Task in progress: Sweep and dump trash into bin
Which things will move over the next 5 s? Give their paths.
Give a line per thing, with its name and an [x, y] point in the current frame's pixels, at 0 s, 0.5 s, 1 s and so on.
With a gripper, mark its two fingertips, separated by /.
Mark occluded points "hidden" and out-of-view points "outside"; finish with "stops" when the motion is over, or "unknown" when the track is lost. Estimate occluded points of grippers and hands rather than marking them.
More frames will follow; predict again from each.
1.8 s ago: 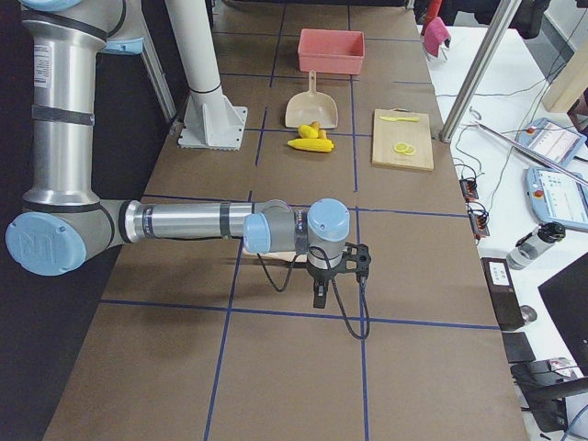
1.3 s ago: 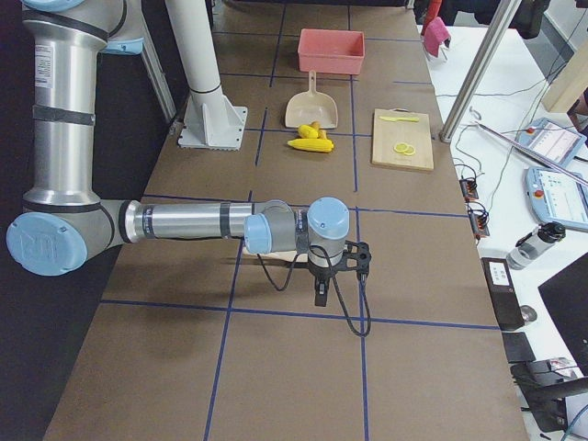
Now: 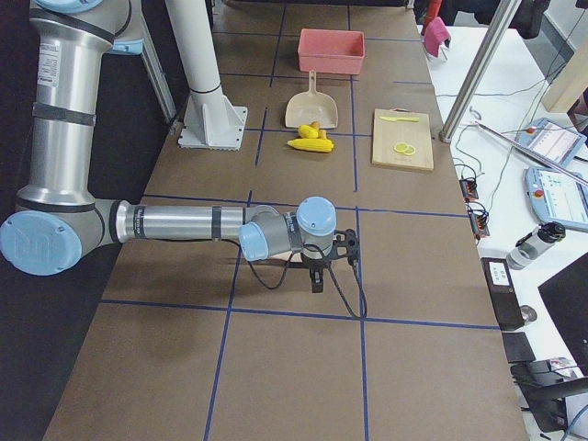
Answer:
beige hand brush with black bristles: [293, 257] [293, 257] [293, 257] [293, 257] [293, 257] [292, 256] [298, 238] [307, 212] [312, 193] [310, 182] [308, 171]
robot's left gripper: outside [333, 14]/[325, 19] [333, 36]/[319, 39] [326, 52]/[310, 54] [323, 58]/[306, 60] [324, 62]/[307, 65] [321, 68]/[302, 68] [321, 78]/[303, 77] [320, 82]/[302, 81] stops
robot's right gripper: [314, 256]/[316, 286] [301, 237]/[302, 265] [280, 232]/[281, 258] [265, 240]/[264, 263] [261, 244]/[262, 266] [260, 253]/[261, 264] [263, 241]/[264, 248] [276, 214]/[278, 221] [279, 193]/[280, 200] [278, 181]/[279, 187] [280, 170]/[281, 176]

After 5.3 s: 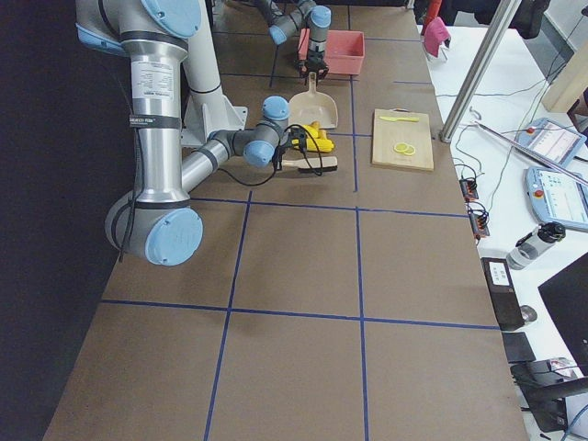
beige hand brush with black bristles: [307, 164] [305, 159] [304, 154] [300, 151] [295, 150] [296, 146] [297, 140] [300, 133] [303, 126] [308, 124] [315, 124]
beige dustpan: [311, 107] [314, 105] [317, 104] [318, 103] [318, 103] [319, 105] [318, 110] [318, 113] [318, 116] [321, 118] [324, 119]
yellow corn cob: [311, 144] [311, 144] [311, 144] [311, 144] [312, 143] [314, 141] [314, 137] [314, 134] [315, 132] [316, 133] [319, 137]
yellow lemon-shaped toy food: [307, 131] [307, 131] [307, 131] [307, 131] [307, 131] [307, 130] [305, 125] [305, 120] [306, 118] [307, 121] [309, 126]
orange-brown ginger piece: [319, 130] [321, 130] [322, 130] [323, 130] [323, 130] [323, 130] [328, 126] [332, 123] [334, 122] [337, 122] [341, 124]
robot's left gripper: [315, 87]/[305, 86] [316, 85]/[310, 85] [320, 84]/[314, 84] [320, 84]/[313, 84] [320, 84]/[313, 84] [321, 85]/[315, 85] [319, 89]/[312, 89] [319, 95]/[313, 95] [320, 96]/[313, 96] stops
robot's right gripper: [276, 163]/[277, 169] [276, 155]/[276, 160] [276, 152]/[276, 157] [270, 146]/[270, 151] [264, 145]/[264, 150] [266, 143]/[266, 148] [268, 135]/[268, 140] [271, 128]/[271, 133] [274, 121]/[274, 127] [277, 120]/[277, 125] [285, 119]/[285, 124]

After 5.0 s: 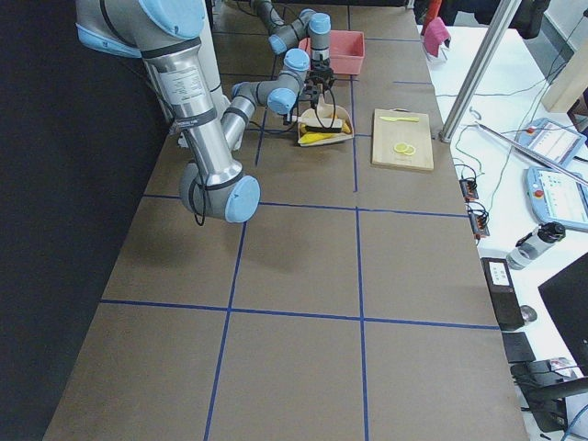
beige hand brush with black bristles: [316, 124] [323, 134] [330, 144] [337, 154] [335, 169] [332, 183] [330, 193] stops
beige dustpan: [324, 119] [332, 110] [339, 100] [347, 91] [347, 66] [347, 40] [346, 23] [344, 22] [342, 21] stops
yellow corn cob: [319, 137] [328, 124] [337, 112] [347, 99] [346, 75] [344, 49] [341, 33] [336, 34] [331, 36] [324, 48] [319, 58]
yellow lemon-shaped toy food: [310, 127] [316, 117] [323, 108] [330, 98] [331, 73] [331, 46] [331, 28] [330, 26] [328, 26] [316, 42] [307, 54]
orange-brown ginger piece: [341, 124] [348, 114] [355, 103] [361, 93] [361, 67] [360, 39] [358, 23] [355, 22] [351, 24] [343, 39] [335, 51]
robot's left gripper: [322, 100]/[315, 101] [324, 104]/[318, 105] [326, 100]/[320, 101] [335, 78]/[328, 79] [343, 46]/[337, 47] [336, 22]/[330, 23] [337, 7]/[331, 9] outside/[335, 1] outside outside outside
robot's right gripper: [285, 118]/[285, 124] [289, 116]/[289, 121] [300, 113]/[299, 119] [306, 143]/[305, 149] [302, 169]/[300, 174] [300, 180]/[298, 185] [298, 185]/[297, 190] stops

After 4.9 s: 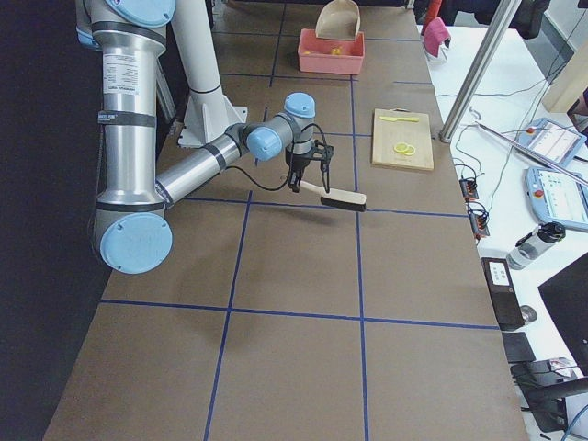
beige hand brush with black bristles: [329, 195] [328, 196] [327, 198] [327, 199] [326, 201] [325, 201] [325, 202] [323, 206] [321, 209] [318, 214] [308, 233]
beige dustpan: [338, 19] [335, 37] [332, 55] [327, 73] [320, 93] [317, 103] stops
robot's left gripper: outside outside [346, 20]/[339, 21] [327, 61]/[321, 60] [320, 77]/[314, 76] [318, 83]/[311, 82] [318, 84]/[312, 83] [319, 83]/[310, 82] [332, 71]/[313, 71] [350, 39]/[332, 43] [354, 19]/[338, 25]
robot's right gripper: [298, 186]/[296, 191] [298, 186]/[296, 191] [297, 187]/[296, 193] [297, 191]/[295, 197] [296, 192]/[294, 198] [296, 192]/[294, 198] [296, 192]/[294, 197] [295, 191]/[294, 197] [295, 192]/[294, 197] [286, 206]/[285, 212] [270, 238]/[269, 245]

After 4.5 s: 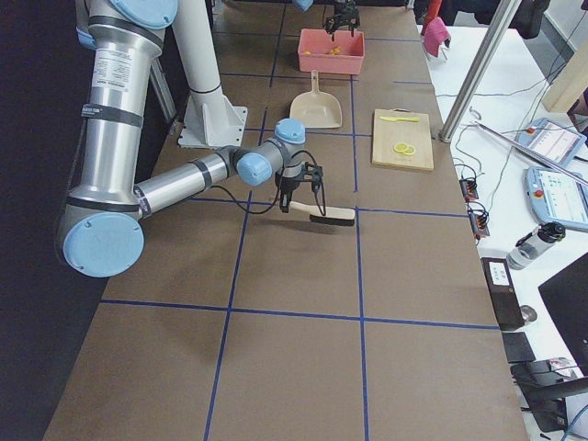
beige hand brush with black bristles: [319, 213] [308, 233] [298, 252] [295, 257] stops
robot's left gripper: [350, 40]/[332, 44] [354, 20]/[338, 26] [354, 13]/[338, 19] [353, 13]/[338, 19] [353, 14]/[337, 19] [353, 14]/[337, 20] [355, 4]/[343, 12] outside outside/[333, 1] outside/[328, 2] outside
robot's right gripper: [287, 205]/[286, 211] [270, 237]/[270, 244] [264, 251]/[263, 258] [264, 253]/[263, 260] [265, 250]/[264, 265] [275, 238]/[270, 263] [297, 239]/[293, 266] [315, 247]/[315, 276] [321, 253]/[323, 283] stops

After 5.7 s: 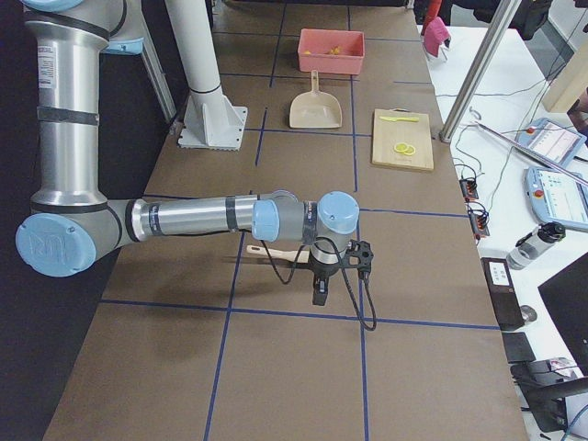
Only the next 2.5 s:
robot's right gripper: [318, 270]/[317, 300] [321, 270]/[319, 301] [327, 267]/[326, 297] [334, 258]/[333, 288] [337, 253]/[335, 282] [333, 252]/[331, 283]

